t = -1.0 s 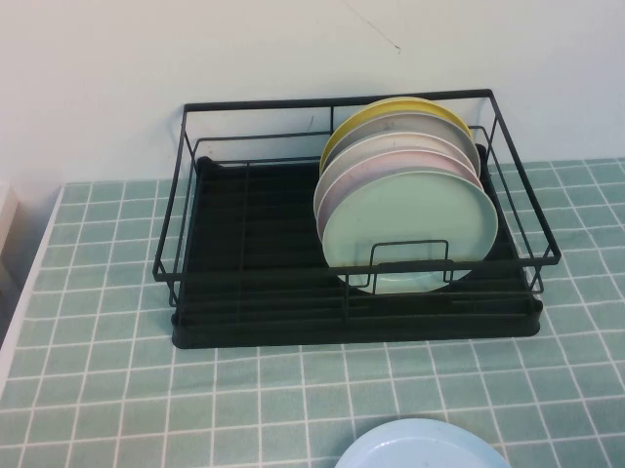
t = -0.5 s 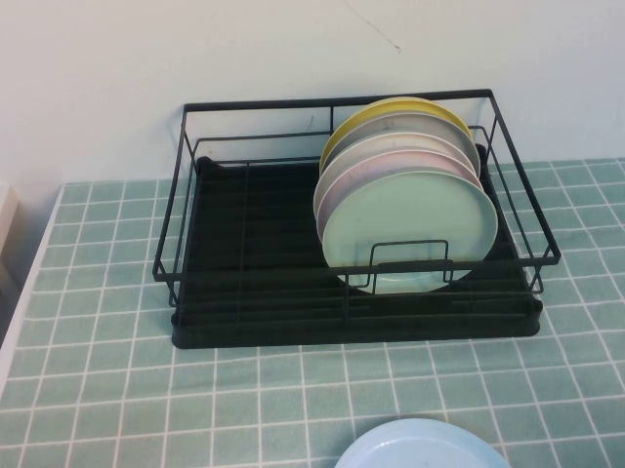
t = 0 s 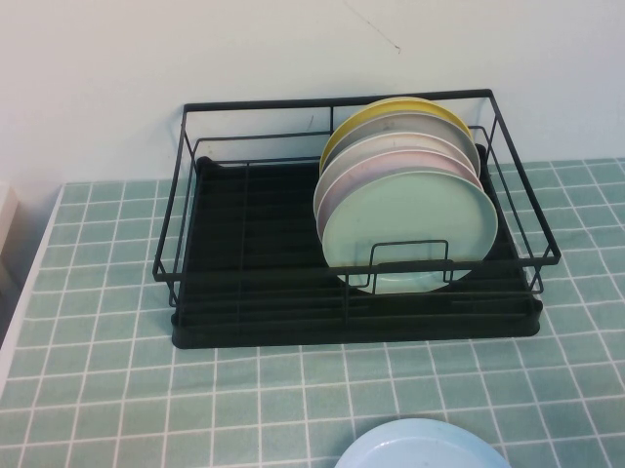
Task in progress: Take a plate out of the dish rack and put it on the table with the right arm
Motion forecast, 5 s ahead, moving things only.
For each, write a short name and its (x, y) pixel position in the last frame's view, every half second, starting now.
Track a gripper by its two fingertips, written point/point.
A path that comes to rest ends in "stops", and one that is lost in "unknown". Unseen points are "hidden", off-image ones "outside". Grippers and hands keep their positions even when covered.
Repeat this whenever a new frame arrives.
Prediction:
mint green plate: (410, 232) (410, 232) (410, 232) (410, 232) (410, 232) (410, 232) (408, 232) (442, 200) (476, 299) (440, 455) (435, 464)
robot's right gripper: outside outside outside (555, 196)/(555, 196) (478, 211)/(479, 168) (449, 202)/(453, 161) (441, 198)/(445, 175) (478, 98)/(480, 90) (605, 291)/(610, 285) (510, 418)/(514, 415) (514, 433)/(518, 429)

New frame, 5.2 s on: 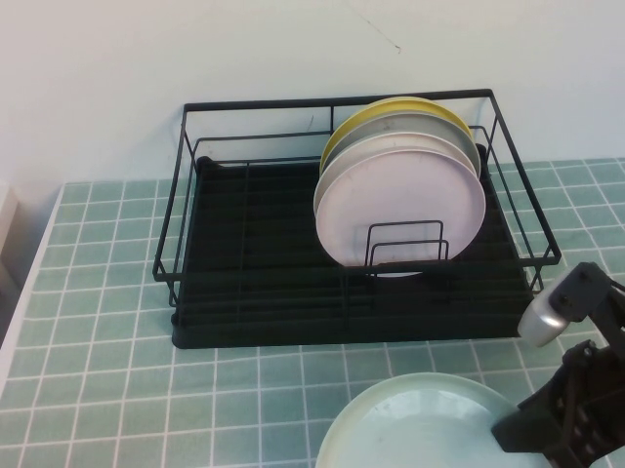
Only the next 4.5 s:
robot's right gripper: (509, 429)/(512, 424) (501, 434)/(505, 428) (485, 448)/(501, 422) (528, 415)/(535, 381) (569, 274)/(569, 273) outside outside outside outside outside

